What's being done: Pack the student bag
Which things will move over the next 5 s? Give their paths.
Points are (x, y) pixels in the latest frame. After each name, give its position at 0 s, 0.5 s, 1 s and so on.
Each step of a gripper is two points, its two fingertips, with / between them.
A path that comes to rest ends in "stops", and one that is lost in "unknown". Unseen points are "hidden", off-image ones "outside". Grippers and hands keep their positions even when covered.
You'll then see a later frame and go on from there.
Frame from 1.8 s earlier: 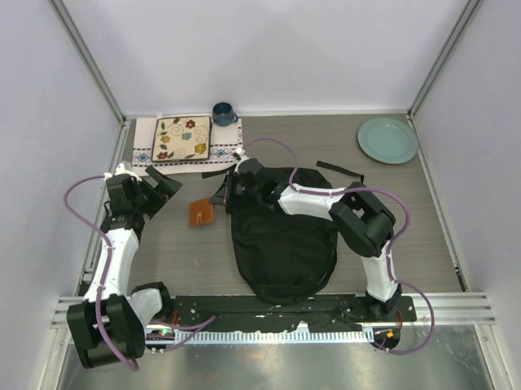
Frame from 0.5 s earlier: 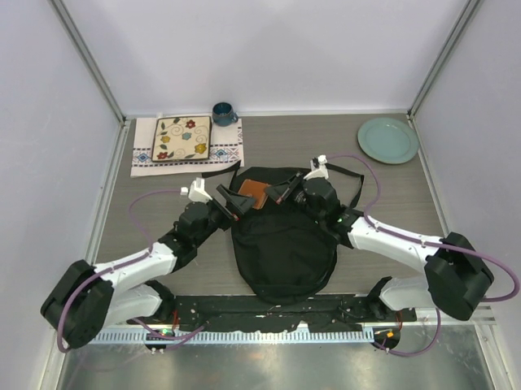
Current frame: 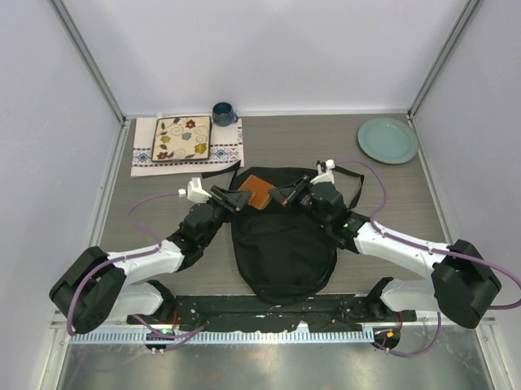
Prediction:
brown leather wallet: (257, 192) (252, 193) (252, 193) (266, 198) (274, 201) (278, 196) (304, 194) (326, 192) (327, 188) (326, 187) (324, 191)
robot's left gripper: (244, 196)/(249, 191) (241, 191)/(242, 190) (241, 187)/(241, 186) (258, 192)/(258, 192) (266, 191)/(266, 191) (265, 187)/(267, 187) (246, 184)/(265, 183) (252, 195)/(277, 196) (265, 205)/(291, 209) (271, 206)/(283, 209) (276, 206)/(277, 206)
robot's right gripper: (270, 192)/(270, 192) (272, 199)/(282, 205) (289, 189)/(302, 195) (281, 191)/(292, 193) (276, 192)/(285, 193) (281, 198)/(281, 198) (307, 197)/(308, 197) (330, 196)/(331, 196) stops

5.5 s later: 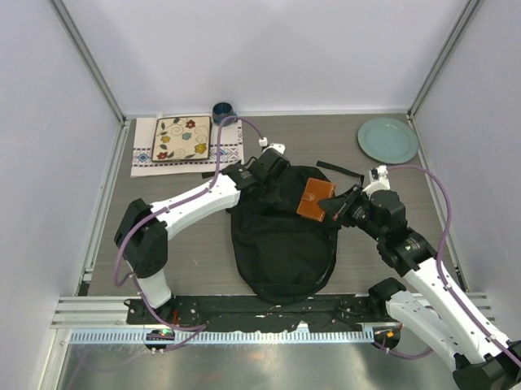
brown leather wallet: (315, 200) (286, 221) (276, 229) (283, 216) (276, 208) (275, 205) (279, 205) hidden hidden hidden hidden
black backpack: (284, 231) (284, 230) (284, 230) (286, 227) (282, 224) (279, 223) (279, 221) (278, 217) stops
robot's left gripper: (274, 196)/(274, 196) (274, 191)/(275, 191) (276, 191)/(276, 191) (274, 195)/(274, 195) (277, 194)/(277, 194) (274, 192)/(274, 192) (277, 193)/(277, 193) (274, 190)/(274, 190) (258, 199)/(271, 198) (232, 202)/(258, 198) (217, 233)/(241, 224)
robot's right gripper: (321, 203)/(321, 203) (294, 224)/(295, 224) (281, 235)/(281, 235) (293, 210)/(293, 210) (285, 202)/(285, 203) (276, 199)/(277, 201) (285, 197)/(286, 197) (269, 186)/(272, 189) (279, 199)/(287, 204) (299, 209)/(305, 211) (271, 206)/(280, 206)

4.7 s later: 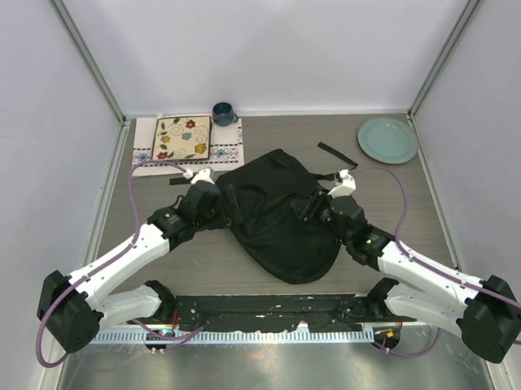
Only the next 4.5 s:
robot's left gripper: (219, 219)/(244, 213) (222, 230)/(244, 219) (234, 230)/(243, 222) (240, 223)/(241, 222) (241, 222)/(241, 222) (240, 222)/(241, 222) (238, 220)/(239, 220) (231, 221)/(231, 221) (230, 218)/(230, 218) (229, 204)/(235, 202)
robot's right gripper: (292, 202)/(301, 204) (257, 210)/(267, 207) (248, 212)/(259, 207) (241, 221)/(251, 213) (242, 221)/(249, 215) (249, 214)/(249, 214) (257, 209)/(257, 209) (288, 190)/(288, 190) (304, 188)/(304, 188) (316, 199)/(318, 199)

